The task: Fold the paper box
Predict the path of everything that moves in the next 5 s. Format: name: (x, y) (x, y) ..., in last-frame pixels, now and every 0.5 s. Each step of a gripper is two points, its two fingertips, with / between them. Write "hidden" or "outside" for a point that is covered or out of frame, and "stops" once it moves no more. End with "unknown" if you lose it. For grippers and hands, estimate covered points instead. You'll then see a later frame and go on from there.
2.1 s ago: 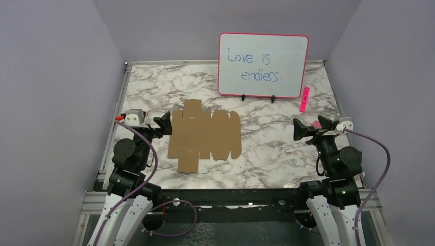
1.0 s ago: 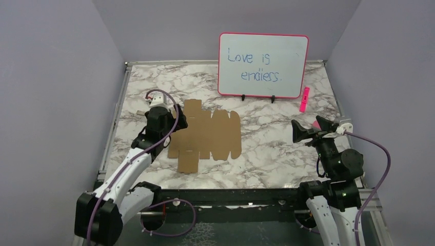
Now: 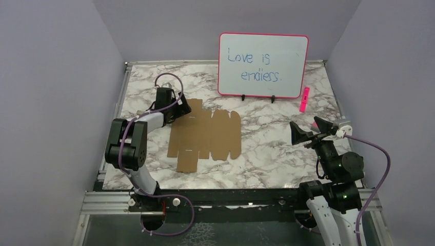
flat brown cardboard box blank: (203, 135) (215, 140) (222, 151) (222, 151) (224, 152) (230, 150) (237, 149) (238, 149) (238, 149) (235, 152) (235, 152)
robot's left gripper: (175, 115)/(190, 109) (194, 114)/(209, 112) (203, 116)/(218, 116) (185, 145)/(202, 140) (190, 145)/(205, 139) (199, 131)/(215, 126) (209, 126)/(225, 125) (196, 134)/(212, 131) (198, 144)/(214, 141) (198, 137)/(214, 134) (196, 126)/(211, 122)
robot's right gripper: (292, 121)/(314, 116) (292, 121)/(314, 116) (283, 118)/(304, 113) (258, 128)/(270, 127) (247, 141)/(256, 143) (250, 150)/(259, 151) (254, 147)/(265, 149) (253, 129)/(266, 133) (253, 145)/(266, 150) (252, 152)/(263, 156) (251, 128)/(262, 130)

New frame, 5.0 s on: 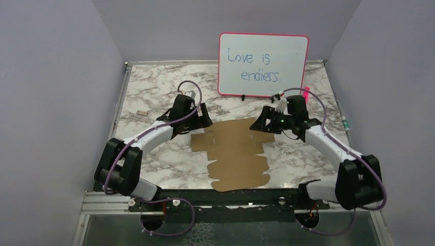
flat brown cardboard box blank: (235, 152) (235, 152) (236, 153) (240, 154) (243, 154) (239, 148) (239, 148) (239, 148) (237, 148) (232, 149) (218, 148)
robot's left gripper: (196, 126)/(211, 122) (201, 126)/(211, 123) (207, 124)/(214, 122) (213, 123)/(219, 121) (219, 122)/(226, 121) (213, 117)/(225, 116) (188, 127)/(203, 124) (195, 135)/(205, 131) (200, 133)/(202, 132) (202, 128)/(203, 127) (196, 125)/(198, 125)
robot's right gripper: (251, 128)/(262, 130) (250, 120)/(258, 122) (248, 121)/(254, 123) (251, 123)/(254, 123) (253, 120)/(256, 120) (249, 117)/(260, 118) (256, 122)/(271, 124) (248, 132)/(263, 134) (242, 136)/(256, 138) (226, 141)/(239, 143) (212, 139)/(226, 142)

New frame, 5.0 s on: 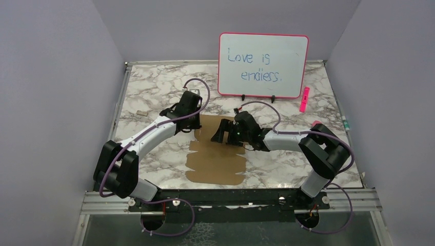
robot's left gripper: (196, 125)/(199, 125) (196, 125)/(201, 125) (203, 130)/(207, 131) (200, 124)/(207, 126) (181, 134)/(196, 133) (188, 146)/(201, 142) (191, 146)/(204, 142) (195, 145)/(204, 142) (198, 144)/(207, 141) (192, 145)/(202, 141) (192, 144)/(201, 141)
robot's right gripper: (212, 139)/(226, 142) (211, 137)/(224, 141) (210, 136)/(223, 140) (213, 137)/(228, 140) (218, 136)/(234, 138) (219, 141)/(234, 142) (218, 145)/(233, 146) (217, 145)/(232, 146) stops

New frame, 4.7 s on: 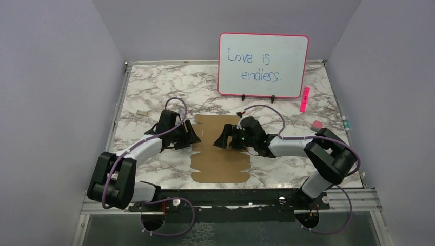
robot's left gripper: (190, 144)/(200, 140) (193, 145)/(202, 141) (197, 143)/(205, 140) (206, 146)/(214, 144) (202, 135)/(213, 133) (204, 130)/(216, 128) (209, 132)/(220, 130) stops
robot's right gripper: (215, 144)/(229, 145) (215, 144)/(229, 145) (215, 144)/(228, 144) (215, 144)/(228, 144) (217, 141)/(232, 141) (239, 121)/(256, 123) (254, 122)/(269, 127) (253, 130)/(265, 134) (256, 134)/(259, 135) (252, 130)/(253, 131) (243, 126)/(247, 127)

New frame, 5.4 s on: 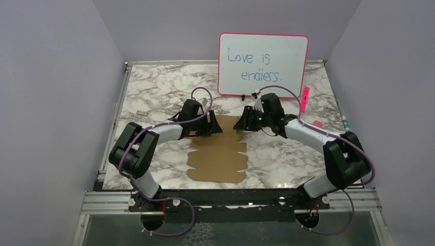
robot's left gripper: (211, 133)/(222, 131) (212, 133)/(223, 131) (212, 133)/(223, 131) (210, 136)/(222, 134) (206, 144)/(217, 142) (207, 147)/(218, 145) (210, 147)/(222, 145) (212, 146)/(223, 145) (206, 134)/(219, 133) (187, 118)/(200, 116) (195, 121)/(200, 120)
robot's right gripper: (234, 128)/(239, 128) (230, 132)/(236, 132) (235, 123)/(242, 123) (245, 142)/(255, 144) (242, 147)/(252, 150) (238, 146)/(247, 148) (235, 145)/(243, 147) (229, 146)/(238, 148) (234, 142)/(245, 142) stops

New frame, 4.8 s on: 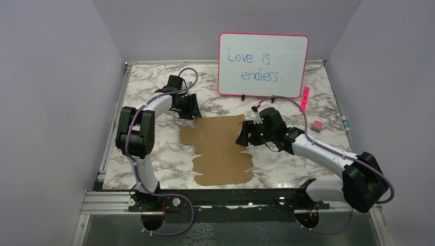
flat brown cardboard box blank: (220, 149) (220, 152) (219, 155) (218, 153) (219, 153) (216, 154) (220, 141) (224, 136) (225, 141) stops
robot's left gripper: (193, 118)/(201, 116) (198, 120)/(198, 120) (202, 120)/(202, 120) (202, 116)/(202, 116) (205, 115)/(205, 115) (205, 115)/(205, 115) (202, 113)/(208, 114) (197, 123)/(205, 122) (199, 147)/(205, 146) (206, 146)/(209, 145) (203, 142)/(208, 141)
robot's right gripper: (236, 142)/(247, 140) (235, 142)/(246, 139) (226, 121)/(237, 114) (224, 123)/(232, 113) (223, 123)/(228, 113) (226, 126)/(227, 124) (232, 118)/(232, 118) (235, 112)/(235, 112) (233, 119)/(233, 119) (233, 126)/(233, 126) (234, 125)/(234, 125)

